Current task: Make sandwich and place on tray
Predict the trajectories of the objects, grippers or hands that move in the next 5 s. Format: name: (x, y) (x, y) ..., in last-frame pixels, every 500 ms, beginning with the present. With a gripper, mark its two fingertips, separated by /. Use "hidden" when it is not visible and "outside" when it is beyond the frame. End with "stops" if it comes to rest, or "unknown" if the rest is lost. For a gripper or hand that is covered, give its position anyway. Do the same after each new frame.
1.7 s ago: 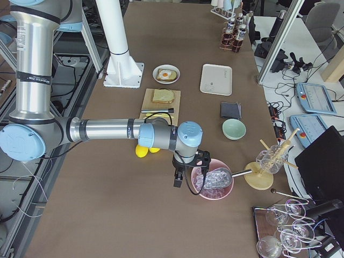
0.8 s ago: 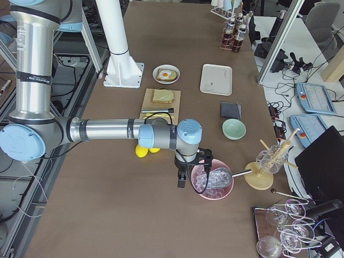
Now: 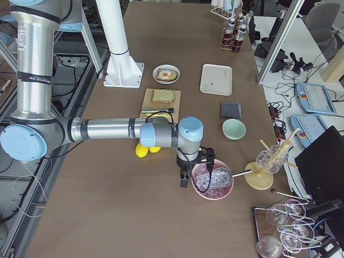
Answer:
robot's left gripper: outside outside outside outside outside outside outside (216, 2)/(213, 6) (212, 16)/(210, 19) (205, 24)/(204, 26) (205, 25)/(203, 27)
robot's right gripper: (184, 167)/(183, 185) (184, 167)/(183, 185) (184, 167)/(183, 185) (183, 167)/(182, 185) (183, 168)/(182, 186) (186, 164)/(186, 182) (198, 146)/(202, 163) (200, 126)/(205, 141) (193, 106)/(193, 121) (178, 95)/(176, 108) (164, 91)/(162, 103)

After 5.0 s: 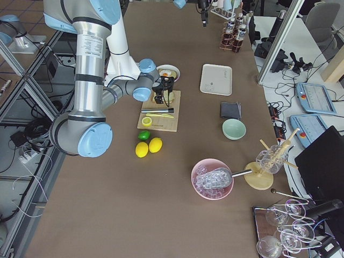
plain bread slice: (163, 96) (163, 96) (163, 96) (163, 96) (163, 96) (163, 94) (165, 86) (168, 78) (168, 74) (167, 71) (167, 69)
robot's right gripper: (165, 91)/(163, 104) (158, 95)/(157, 104) (158, 98)/(156, 106) (156, 97)/(154, 105) (154, 98)/(153, 105) (155, 100)/(154, 101) (157, 93)/(157, 94) (160, 81)/(160, 82) (161, 71)/(161, 72) (160, 70)/(160, 70) (159, 70)/(159, 71)

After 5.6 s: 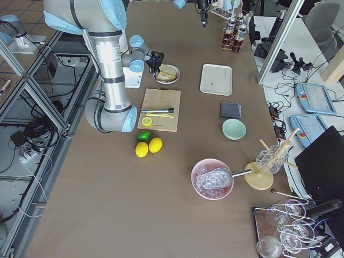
robot's left gripper: (205, 25)/(203, 28) (205, 25)/(203, 28) (204, 26)/(202, 29) (198, 33)/(197, 35) (190, 42)/(190, 45) (184, 48)/(183, 51) (178, 52)/(177, 55) (171, 57)/(170, 60) (166, 62)/(166, 64) (165, 64)/(164, 65) (165, 66)/(164, 67)
robot's right gripper: (158, 72)/(158, 72) (160, 70)/(158, 76) (170, 68)/(167, 79) (193, 85)/(192, 95) (212, 107)/(215, 119) (215, 121)/(221, 135) (198, 152)/(204, 169) (189, 163)/(193, 183) (188, 167)/(190, 187) stops

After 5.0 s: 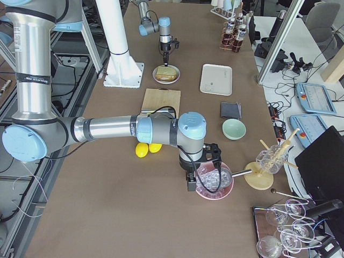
plain bread slice: (167, 72) (167, 72) (172, 70) (184, 65) (199, 66) (213, 68) (215, 71) (216, 74) stops
round white plate: (166, 74) (166, 74) (172, 73) (184, 67) (198, 68) (213, 70) (215, 73) (215, 76) (216, 79) stops
bread slice with fried egg: (167, 75) (167, 75) (172, 74) (184, 68) (199, 69) (213, 71) (215, 74) (215, 77) (216, 80) stops
robot's left gripper: (165, 66)/(164, 67) (165, 67)/(165, 67) (171, 65)/(171, 65) (181, 59)/(181, 60) (198, 60)/(198, 60) (212, 62)/(212, 62) (215, 65)/(215, 66) (212, 69)/(212, 69) (213, 65)/(213, 68) (209, 52)/(208, 56) (201, 32)/(200, 35)
robot's right gripper: (188, 169)/(190, 188) (187, 169)/(190, 189) (186, 171)/(189, 190) (186, 171)/(188, 191) (185, 172)/(187, 191) (183, 173)/(185, 193) (182, 174)/(184, 194) (181, 174)/(183, 194) stops

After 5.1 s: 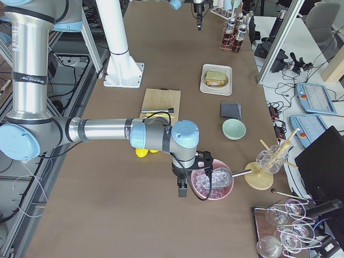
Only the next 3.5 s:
robot's left gripper: (199, 27)/(198, 31) (195, 8)/(193, 12) outside/(190, 0) outside outside stops

